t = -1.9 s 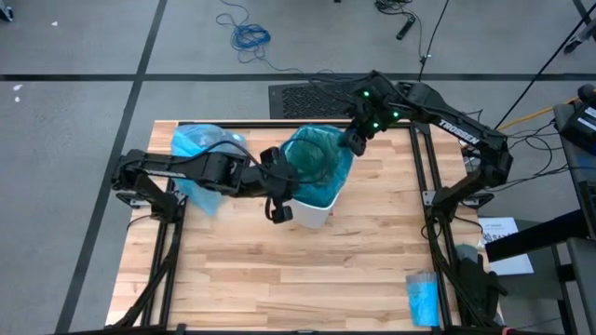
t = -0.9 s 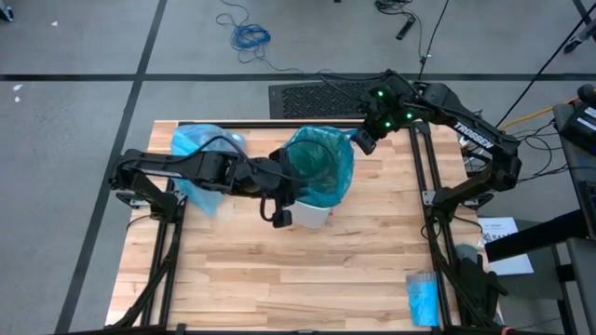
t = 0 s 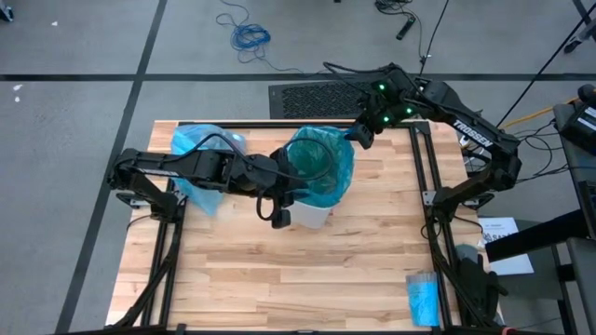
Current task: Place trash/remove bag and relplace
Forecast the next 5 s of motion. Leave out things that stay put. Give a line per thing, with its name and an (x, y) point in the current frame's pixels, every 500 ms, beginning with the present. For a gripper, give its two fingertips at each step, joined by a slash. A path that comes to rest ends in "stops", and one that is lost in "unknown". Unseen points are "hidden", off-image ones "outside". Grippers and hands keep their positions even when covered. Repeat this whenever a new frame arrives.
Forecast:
robot's left gripper: (309, 188)/(309, 194) (309, 191)/(309, 197) (309, 203)/(308, 210) (308, 207)/(308, 213) (305, 209)/(305, 215) (300, 218)/(299, 224) (280, 222)/(280, 229) (279, 206)/(280, 212) stops
robot's right gripper: (344, 139)/(348, 132) (350, 141)/(350, 141) (363, 143)/(363, 143) (362, 155)/(362, 155) (351, 162)/(351, 162) (357, 164)/(360, 159) (359, 172)/(359, 165) (336, 199)/(335, 188) (322, 211)/(320, 197) (314, 208)/(313, 199) (317, 215)/(317, 214)

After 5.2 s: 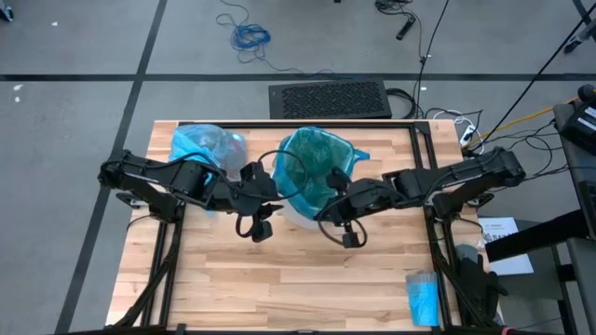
white plastic trash bin: (312, 180) (312, 180) (312, 180) (312, 180) (312, 180) (312, 179) (310, 178) (311, 176) (312, 173) (310, 169) (308, 168)
robot's left gripper: (281, 199)/(283, 206) (287, 177)/(290, 181) (278, 186)/(281, 189) (279, 172)/(285, 176) (278, 177)/(282, 179) (273, 187)/(273, 187) (262, 185)/(262, 185) (268, 190)/(268, 190) (279, 191)/(279, 191) (286, 193)/(286, 193) (283, 208)/(283, 208)

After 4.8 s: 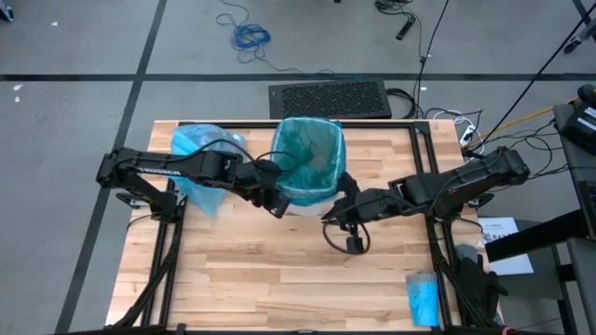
white plastic trash bin: (308, 167) (308, 168) (308, 168) (305, 168) (305, 168) (301, 170) (298, 171) stops
empty blue trash bag: (308, 161) (308, 162) (308, 162) (306, 165) (305, 165) (301, 168) (297, 170) (296, 168) stops
robot's left gripper: (284, 203)/(284, 203) (284, 208)/(284, 208) (294, 212)/(294, 212) (284, 219)/(284, 219) (285, 218)/(285, 218) (293, 222)/(293, 222) (291, 232)/(291, 232) (288, 219)/(289, 220) (283, 221)/(291, 230) (282, 230)/(288, 241) (304, 218)/(306, 231)
robot's right gripper: (322, 222)/(322, 220) (316, 203)/(316, 203) (321, 197)/(321, 197) (321, 198)/(321, 198) (326, 204)/(326, 204) (318, 197)/(318, 197) (316, 199)/(316, 199) (315, 200)/(315, 200) (315, 195)/(315, 195) (319, 201)/(319, 201) (335, 165)/(335, 165)

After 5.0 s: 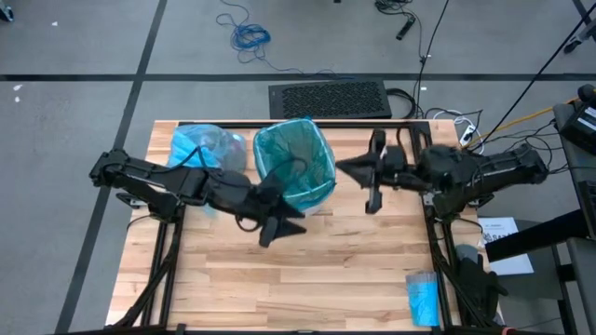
white plastic trash bin: (295, 169) (295, 169) (295, 169) (295, 169) (295, 169) (295, 169) (295, 169) (295, 169) (295, 169) (307, 172) (320, 174)
empty blue trash bag: (294, 165) (294, 165) (294, 165) (294, 165) (294, 165) (294, 165) (294, 165) (294, 165) (294, 165) (307, 168) (321, 171)
robot's left gripper: (304, 218)/(306, 231) (313, 171)/(318, 183) (313, 169)/(318, 180) (313, 169)/(318, 181) (313, 163)/(319, 174) (303, 127)/(313, 136) (262, 117)/(273, 126) (249, 121)/(261, 132) (246, 110)/(257, 121) (244, 124)/(253, 135) (273, 133)/(281, 143)
robot's right gripper: (335, 165)/(335, 165) (344, 115)/(344, 115) (338, 121)/(338, 121) (351, 148)/(351, 148) (340, 137)/(340, 137) (333, 145)/(333, 145) (331, 126)/(331, 125) (310, 132)/(314, 127) (312, 124)/(316, 119) (298, 151)/(302, 144) (299, 164)/(301, 157)

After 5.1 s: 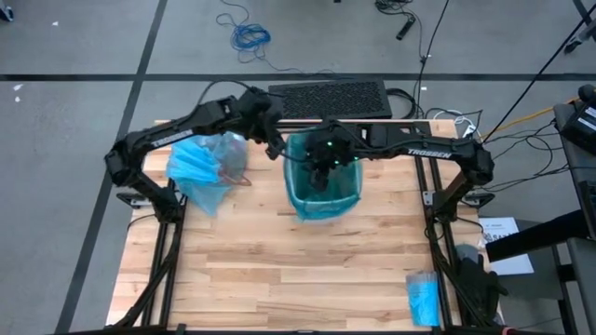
robot's left gripper: (279, 135)/(287, 145) (286, 129)/(293, 140) (261, 129)/(269, 140) (265, 139)/(271, 151) (267, 144)/(273, 158) (269, 152)/(274, 166) (270, 157)/(275, 172) (269, 155)/(275, 170) (269, 155)/(275, 169) (278, 147)/(283, 161) (280, 142)/(285, 157)
robot's right gripper: (302, 167)/(304, 160) (319, 173)/(321, 166) (314, 181)/(316, 174) (314, 183)/(315, 176) (314, 183)/(315, 176) (315, 186)/(316, 179) (315, 183)/(317, 177) (316, 180)/(318, 173) (322, 181)/(324, 174) (323, 172)/(325, 165) (323, 162)/(326, 155)

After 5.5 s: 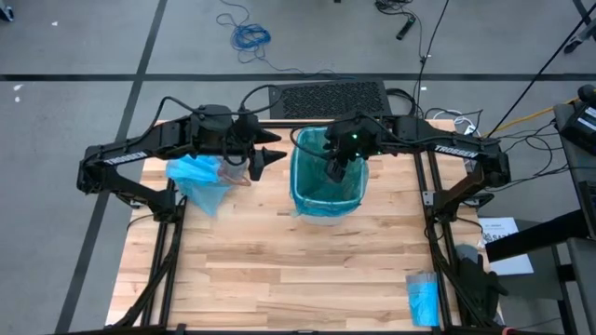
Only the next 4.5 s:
white plastic trash bin: (328, 175) (328, 175) (328, 175) (328, 175) (329, 176) (331, 176) (333, 176) (334, 176) (334, 176) (340, 179)
robot's left gripper: (281, 138)/(286, 153) (284, 164)/(289, 178) (281, 178)/(291, 186) (289, 187)/(289, 187) (295, 190)/(295, 190) (300, 194)/(300, 194) (304, 200)/(304, 200) stops
robot's right gripper: (320, 155)/(324, 148) (337, 132)/(341, 125) (353, 134)/(356, 127) (366, 139)/(368, 134) (360, 145)/(360, 145) (355, 147)/(355, 147) (356, 148)/(356, 148) (359, 159)/(359, 159) (362, 182)/(362, 182) (362, 190)/(362, 190)

